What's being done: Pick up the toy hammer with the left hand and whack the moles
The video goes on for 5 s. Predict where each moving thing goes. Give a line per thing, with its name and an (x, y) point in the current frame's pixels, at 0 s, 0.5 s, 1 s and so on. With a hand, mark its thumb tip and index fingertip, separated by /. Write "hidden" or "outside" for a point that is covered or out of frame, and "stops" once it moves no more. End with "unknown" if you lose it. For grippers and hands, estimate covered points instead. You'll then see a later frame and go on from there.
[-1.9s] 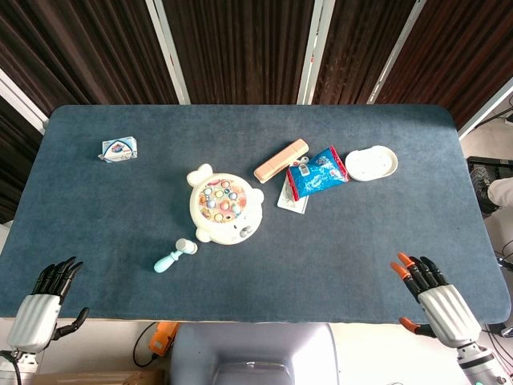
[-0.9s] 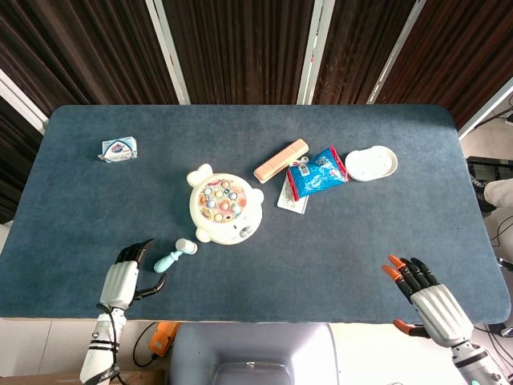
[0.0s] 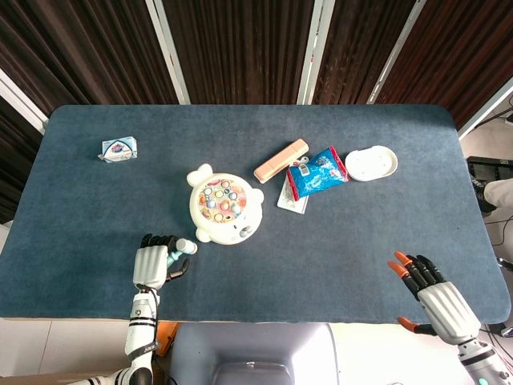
light blue toy hammer: (176, 255) (175, 255) (175, 252) (175, 253) (175, 253) (175, 253) (176, 253) (178, 249) (179, 238) (192, 210) (196, 203)
left robot hand: (188, 260)/(176, 238) (179, 261)/(173, 239) (176, 258)/(172, 238) (177, 257)/(176, 237) (179, 255)/(176, 237) (180, 254)/(177, 237) (180, 254)/(178, 237) (183, 249)/(176, 236) (185, 240)/(174, 222) (196, 213)/(189, 195) (199, 206)/(194, 188)
right robot hand: (398, 318)/(389, 262) (399, 318)/(390, 262) (399, 318)/(390, 262) (399, 318)/(390, 262) (398, 318)/(389, 261) (398, 318)/(389, 261) (398, 318)/(390, 261) (398, 318)/(390, 262) (398, 319)/(389, 262) (404, 316)/(395, 259) (406, 314)/(399, 257)

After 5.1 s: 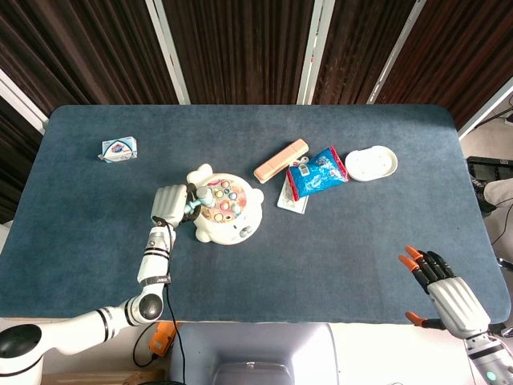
light blue toy hammer: (196, 202) (199, 205) (211, 201) (214, 207) (213, 206) (188, 229) (178, 242) (175, 245) (172, 245) (174, 246) (172, 242)
left robot hand: (200, 205)/(194, 188) (201, 208)/(196, 190) (213, 205)/(209, 187) (216, 212)/(212, 192) (216, 210)/(212, 192) (193, 232)/(190, 213) (182, 245)/(179, 227) (180, 247)/(177, 229) (178, 247)/(176, 229) (180, 248)/(177, 231) (177, 245)/(178, 219)

